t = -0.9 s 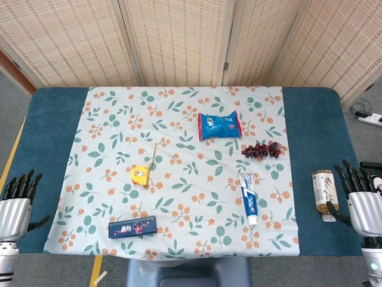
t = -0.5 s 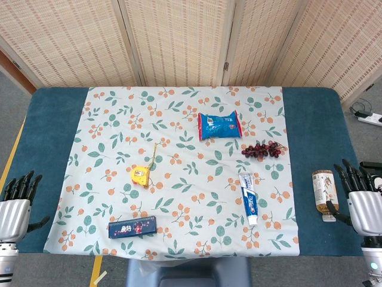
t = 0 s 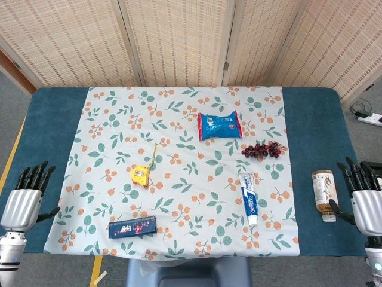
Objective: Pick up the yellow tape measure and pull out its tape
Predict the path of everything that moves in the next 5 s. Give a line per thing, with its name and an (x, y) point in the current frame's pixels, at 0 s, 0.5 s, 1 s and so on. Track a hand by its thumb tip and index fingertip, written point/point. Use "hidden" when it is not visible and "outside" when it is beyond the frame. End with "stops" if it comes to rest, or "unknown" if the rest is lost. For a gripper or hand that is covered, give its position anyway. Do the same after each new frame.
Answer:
yellow tape measure: (141, 175) (141, 175) (141, 175) (140, 176) (135, 182) (131, 185) (131, 185) (131, 185) (131, 185) (131, 183) (135, 178)
left robot hand: (60, 207)/(55, 167) (100, 184)/(109, 155) (131, 173)/(149, 163) (144, 178)/(160, 172) (131, 177)/(145, 170) (122, 181)/(136, 167) (123, 193)/(136, 168) (125, 199)/(137, 173) (126, 196)/(135, 174) (126, 193)/(134, 173) (130, 188)/(137, 168)
right robot hand: (331, 200)/(338, 163) (330, 199)/(337, 161) (331, 199)/(339, 161) (332, 200)/(340, 163) (332, 200)/(341, 162) (333, 200)/(342, 162) (334, 200)/(343, 162) (334, 199)/(343, 162) (334, 199)/(343, 162) (333, 199)/(343, 161) (320, 198)/(326, 159)

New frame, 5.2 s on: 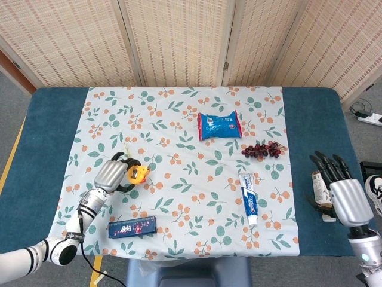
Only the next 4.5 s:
yellow tape measure: (138, 174) (158, 167) (172, 168) (179, 169) (182, 169) (181, 169) (181, 170) (177, 169) (164, 168) (154, 168)
left robot hand: (134, 185)/(140, 164) (154, 179)/(161, 157) (167, 179)/(175, 157) (174, 180)/(183, 158) (177, 181)/(186, 158) (177, 180)/(186, 158) (177, 181)/(186, 158) (172, 180)/(180, 157) (159, 178)/(167, 157) (148, 178)/(156, 158)
right robot hand: (307, 196)/(310, 156) (247, 182)/(238, 159) (212, 174)/(203, 157) (201, 173)/(195, 159) (200, 173)/(194, 161) (200, 173)/(198, 164) (201, 171)/(202, 166) (203, 169)/(204, 166) (218, 171)/(219, 167) (242, 176)/(244, 173)

